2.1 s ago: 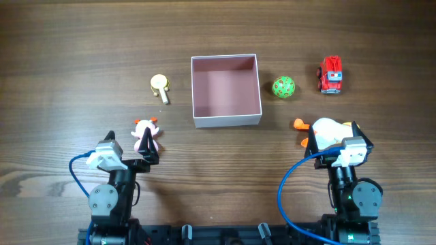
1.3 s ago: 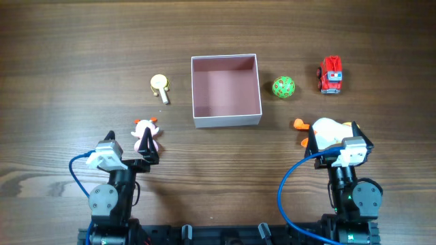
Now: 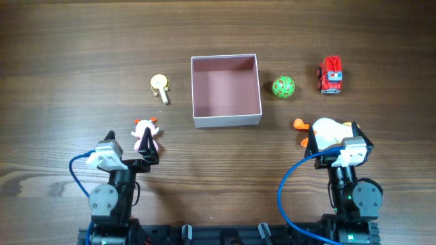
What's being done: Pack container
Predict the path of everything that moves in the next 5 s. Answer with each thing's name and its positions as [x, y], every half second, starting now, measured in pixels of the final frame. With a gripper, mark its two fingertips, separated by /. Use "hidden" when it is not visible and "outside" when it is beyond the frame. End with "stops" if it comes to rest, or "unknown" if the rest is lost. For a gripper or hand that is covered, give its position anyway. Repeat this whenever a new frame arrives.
robot's right gripper: [313, 127]/[351, 122] [313, 127]/[351, 122] [314, 125]/[353, 120] [302, 135]/[343, 116] [307, 127]/[348, 105] [304, 86]/[339, 82] [291, 99]/[320, 104] [315, 69]/[351, 72] [310, 83]/[342, 81] [319, 63]/[350, 61] [322, 68]/[352, 65]

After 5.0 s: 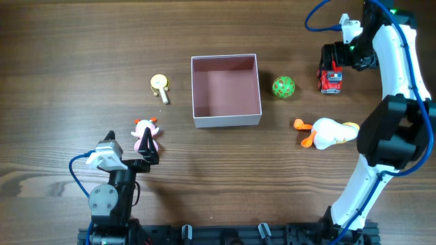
red toy fire truck: [330, 75] [330, 75] [330, 75] [329, 68] [328, 43] [302, 48] [270, 62] [238, 76] [238, 82] [241, 85] [242, 85]
robot's right gripper: [322, 68]/[352, 65] [317, 76]/[345, 74] [321, 73]/[340, 71] [325, 70]/[337, 69] [327, 35]/[341, 34] [269, 39]/[284, 38] [230, 60]/[245, 57] [230, 71]/[244, 69] [231, 80]/[245, 78] [235, 80]/[250, 78] [233, 80]/[252, 78]

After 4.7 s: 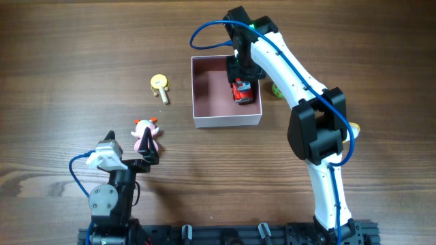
robot's right gripper: [234, 80]/[252, 78] [233, 80]/[252, 77] [233, 65]/[242, 64] [231, 63]/[231, 63] [231, 69]/[232, 69] [235, 72]/[235, 72] [236, 71]/[236, 71] [239, 71]/[240, 71] [239, 73]/[241, 73] [245, 52]/[271, 48] [279, 56]/[315, 62]

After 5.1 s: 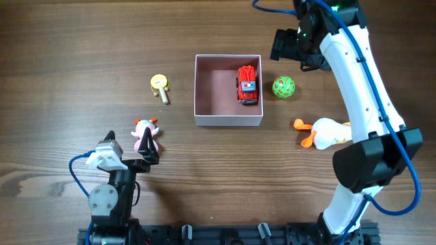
robot's right gripper: [278, 54]/[314, 63] [276, 70]/[302, 91] [277, 74]/[297, 98] [277, 79]/[297, 103] [278, 84]/[292, 100] [274, 83]/[296, 105] [307, 70]/[328, 97] [326, 79]/[353, 104] [310, 104]/[340, 124] [310, 125]/[337, 144] [307, 129]/[332, 146]

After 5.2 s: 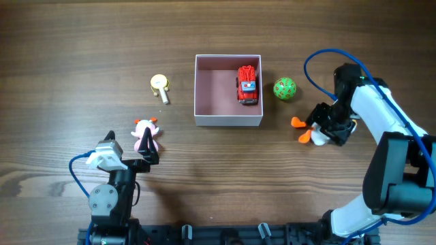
white plush duck with orange feet: [325, 130] [329, 114] [296, 80] [244, 56] [217, 82] [212, 88] [212, 90] [213, 93] [213, 96] stops
robot's right gripper: [311, 129]/[328, 141] [320, 122]/[323, 125] [314, 64]/[318, 67] [228, 68]/[236, 69] [209, 97]/[216, 97] [210, 98]/[221, 97] [213, 102]/[223, 99] [210, 103]/[226, 98] [210, 104]/[226, 97] [224, 98]/[226, 97] [235, 103]/[235, 103]

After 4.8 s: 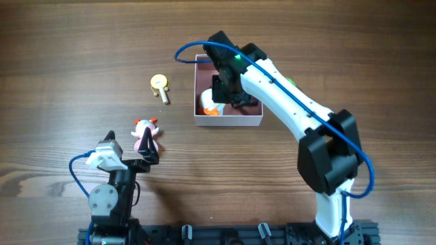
robot's right gripper: [228, 100]/[228, 100] [235, 96]/[235, 96] [227, 94]/[227, 94] [222, 93]/[222, 93] [226, 92]/[227, 91] [223, 83]/[223, 83] [219, 80]/[220, 80] [217, 80]/[218, 80] [213, 81]/[213, 81] [219, 77]/[219, 77] [224, 76]/[225, 76]

